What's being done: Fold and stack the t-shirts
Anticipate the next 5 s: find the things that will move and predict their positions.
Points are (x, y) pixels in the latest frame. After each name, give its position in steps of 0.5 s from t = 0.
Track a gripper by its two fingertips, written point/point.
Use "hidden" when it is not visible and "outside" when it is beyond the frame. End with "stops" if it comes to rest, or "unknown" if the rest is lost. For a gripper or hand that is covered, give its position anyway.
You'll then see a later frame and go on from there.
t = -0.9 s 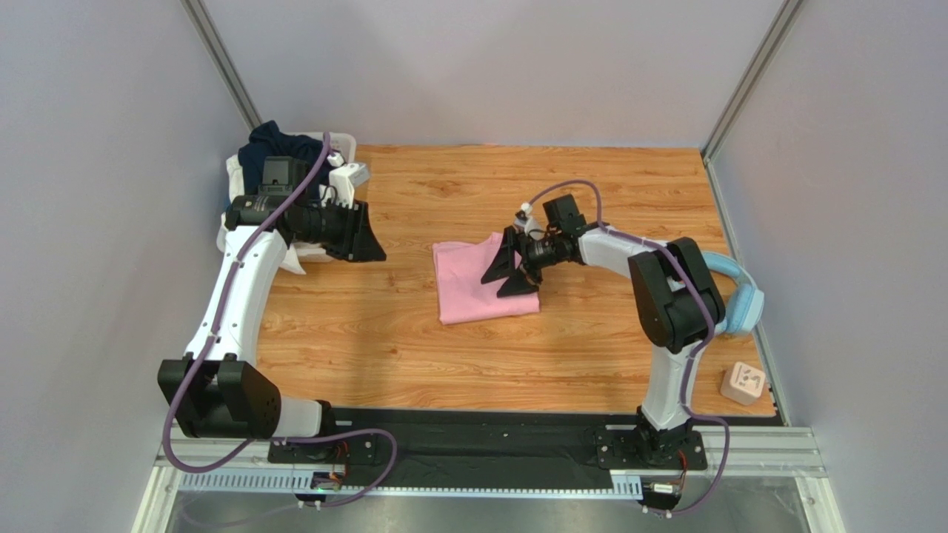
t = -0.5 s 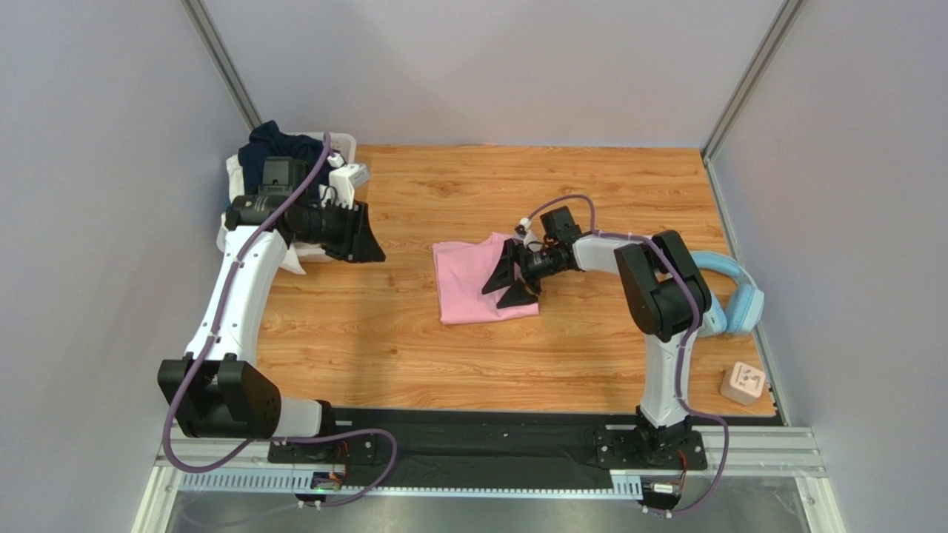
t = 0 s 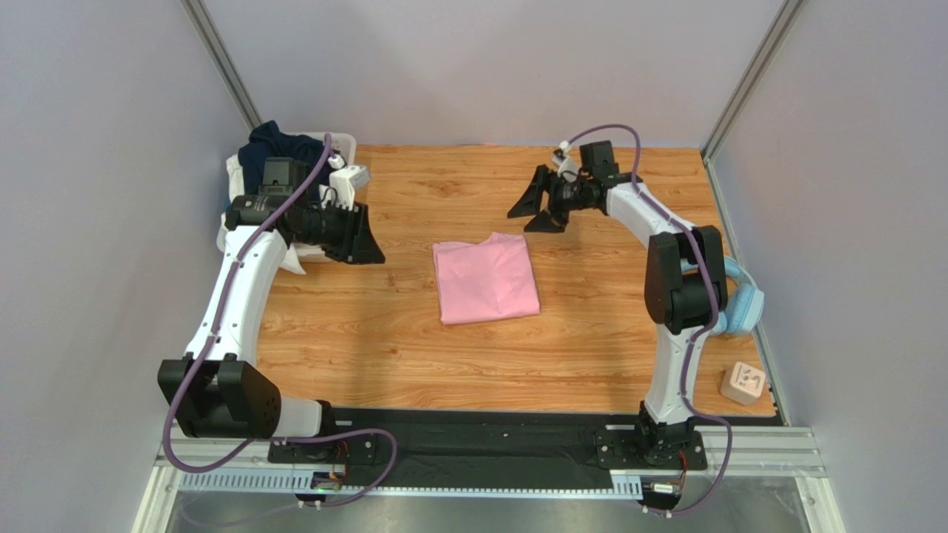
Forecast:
folded pink t-shirt: (486, 280) (486, 280) (483, 282) (466, 294) (483, 266) (560, 222) (623, 214) (642, 216) stops
robot's left gripper: (377, 256)/(384, 259) (375, 251)/(383, 254) (376, 248)/(384, 252) (376, 248)/(384, 252) (375, 249)/(383, 253) (369, 254)/(377, 258) (361, 254)/(370, 258) stops
robot's right gripper: (508, 217)/(524, 229) (518, 227)/(535, 239) (507, 244)/(521, 257) (494, 269)/(495, 271) (508, 256)/(508, 256) (613, 222)/(613, 222) (679, 223)/(679, 223) (690, 228)/(691, 232) (675, 212)/(700, 240) (659, 153)/(688, 182) (611, 211)/(640, 231)

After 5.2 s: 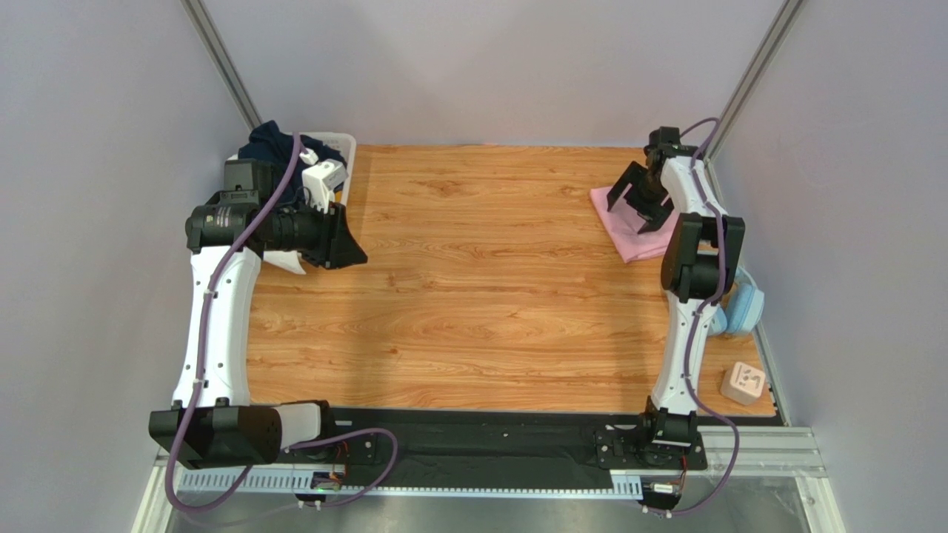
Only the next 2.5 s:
folded pink t-shirt: (644, 218) (655, 213) (668, 211) stops
robot's left gripper: (359, 253)/(367, 257) (352, 253)/(361, 258) (351, 252)/(360, 257) (351, 252)/(360, 257) (345, 257)/(356, 262) (332, 260)/(345, 265)
robot's right gripper: (612, 211)/(641, 232) (625, 203)/(650, 227) (642, 200)/(663, 227) (638, 187)/(659, 217) (528, 184)/(570, 191) (556, 233)/(598, 240)

